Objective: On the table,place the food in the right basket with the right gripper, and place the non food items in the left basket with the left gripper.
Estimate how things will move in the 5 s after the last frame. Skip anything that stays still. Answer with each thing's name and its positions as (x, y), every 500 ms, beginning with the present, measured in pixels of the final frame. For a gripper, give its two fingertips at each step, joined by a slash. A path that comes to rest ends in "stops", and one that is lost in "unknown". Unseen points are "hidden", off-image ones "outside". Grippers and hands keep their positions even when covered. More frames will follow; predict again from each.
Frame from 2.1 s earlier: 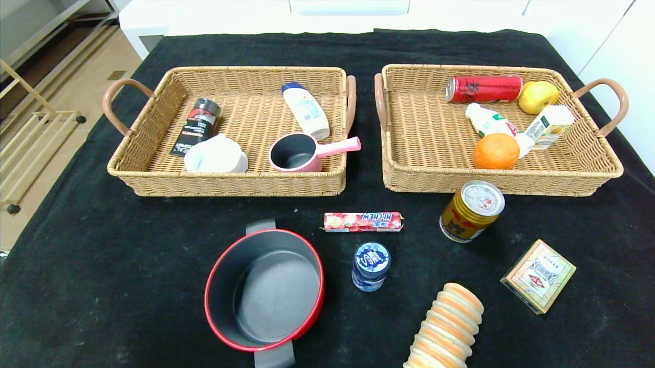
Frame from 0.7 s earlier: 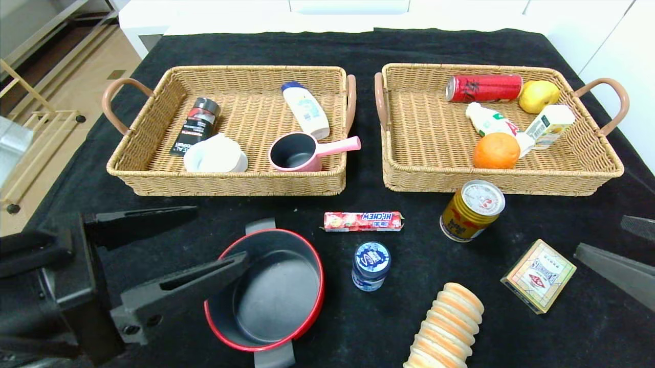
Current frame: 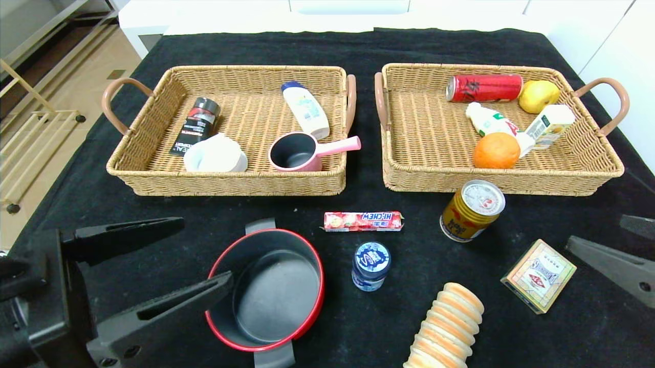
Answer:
gold drink can: (472, 212) (472, 212) (472, 212) (472, 212) (472, 212) (472, 212) (472, 212) (472, 211) (478, 206) (484, 198) (495, 166)
left gripper: (184, 222)/(232, 278) (173, 216)/(222, 272) (171, 213)/(222, 266) (173, 213)/(225, 265) (172, 212)/(224, 263) (171, 211)/(223, 261) (170, 211)/(222, 262) (169, 212)/(220, 262) (167, 211)/(219, 261) (166, 210)/(218, 260) (163, 208)/(216, 258)
right gripper: (567, 243)/(620, 220) (531, 220)/(588, 206) (475, 204)/(526, 197) (440, 199)/(493, 197) (438, 195)/(493, 196) (436, 196)/(493, 198) (438, 200)/(493, 203) (442, 201)/(491, 204) (448, 194)/(496, 198) (453, 185)/(502, 190) (463, 152)/(512, 158)

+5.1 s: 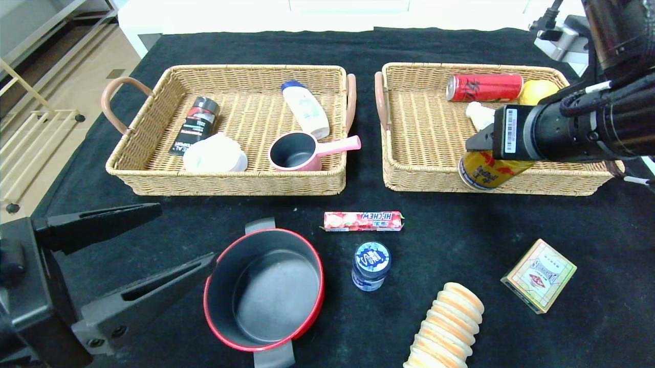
gold drink can: (497, 157) (463, 113) (445, 112) (430, 115) (428, 116) stops
right gripper: (466, 143)/(515, 149) (436, 100)/(479, 107) (423, 102)/(465, 108) (412, 108)/(454, 113) (425, 123)/(471, 127) (437, 138)/(489, 140) (452, 176)/(508, 176) (452, 232)/(510, 233) (438, 273)/(499, 276) (426, 295)/(489, 301) (419, 305)/(483, 313)

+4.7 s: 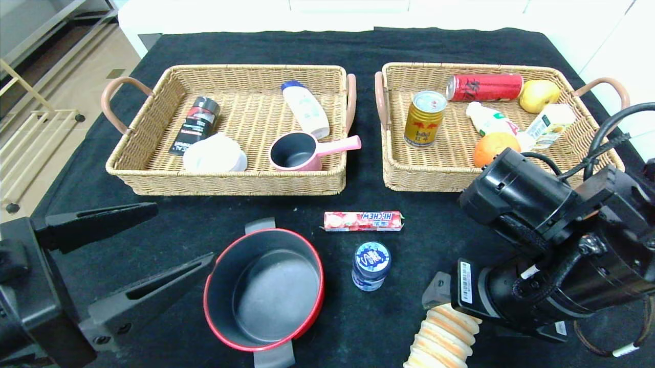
ridged bread roll: (444, 333) (444, 333) (444, 333) (445, 336) (445, 337) (444, 333) (452, 309) (461, 221) (466, 151) (463, 130) (463, 128)
right gripper: (423, 302)/(486, 308) (417, 307)/(482, 315) (411, 313)/(477, 322) (423, 314)/(472, 323) (431, 315)/(468, 324) (431, 307)/(468, 317) (445, 274)/(480, 284) (457, 189)/(486, 200) (466, 122)/(491, 134) (466, 102)/(490, 116) (464, 102)/(488, 117)

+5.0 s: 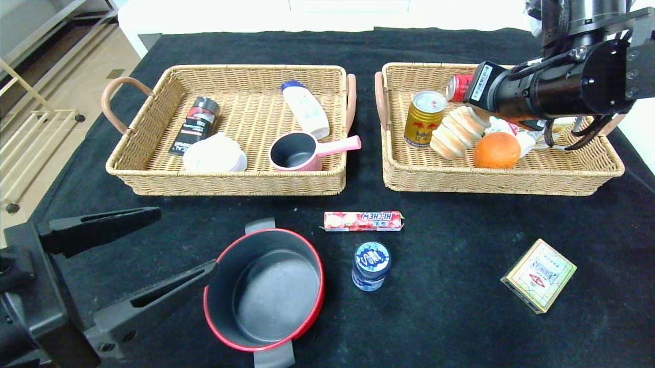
right gripper: (464, 102)/(488, 117) (452, 100)/(493, 123) (446, 110)/(491, 127) (424, 146)/(476, 156) (388, 194)/(444, 201) (351, 243)/(412, 243) (336, 266)/(400, 262) (336, 272)/(398, 266) (334, 275)/(395, 267) (348, 274)/(389, 267) (350, 274)/(390, 267)

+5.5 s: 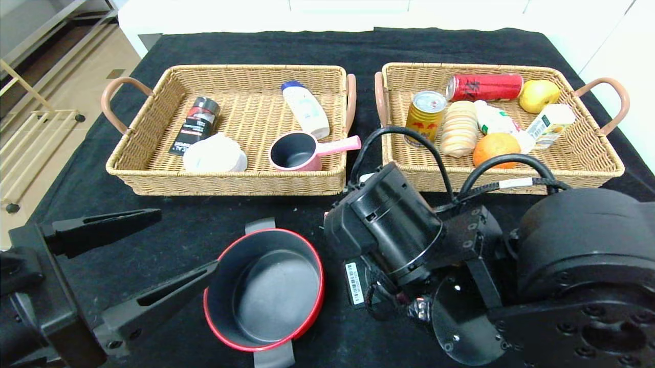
blue gum bottle: hidden hidden (425, 177) (440, 144) (439, 137) (430, 136) (413, 141) stops
right gripper: (351, 275)/(391, 268) (379, 225)/(419, 222) (408, 170)/(447, 172) (425, 132)/(462, 138) (424, 124)/(460, 130) (418, 124)/(458, 129) (411, 124)/(462, 131) (413, 131)/(465, 137) (446, 163)/(499, 174) (482, 196)/(534, 213) (517, 229)/(569, 252)

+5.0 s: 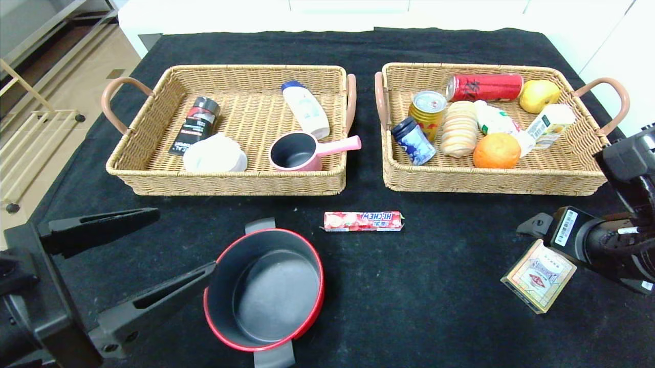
playing card box: (538, 276) (538, 276) (538, 276) (538, 276) (538, 276) (539, 278) (533, 277) (532, 280) (507, 284) (456, 283) (424, 281)
left gripper: (160, 212)/(216, 266) (163, 216)/(219, 271) (165, 218)/(221, 273) (165, 218)/(221, 273) (166, 218)/(222, 273) (167, 220)/(223, 274) (168, 222)/(225, 277) (171, 224)/(227, 279) stops
right gripper: (517, 229)/(569, 252) (518, 247)/(569, 277) (508, 250)/(561, 283) (505, 250)/(557, 283) (513, 256)/(550, 278) (513, 257)/(549, 279) (508, 257)/(534, 275) (504, 263)/(524, 276) (476, 271)/(496, 279) (424, 276)/(447, 281) (392, 277)/(417, 280)

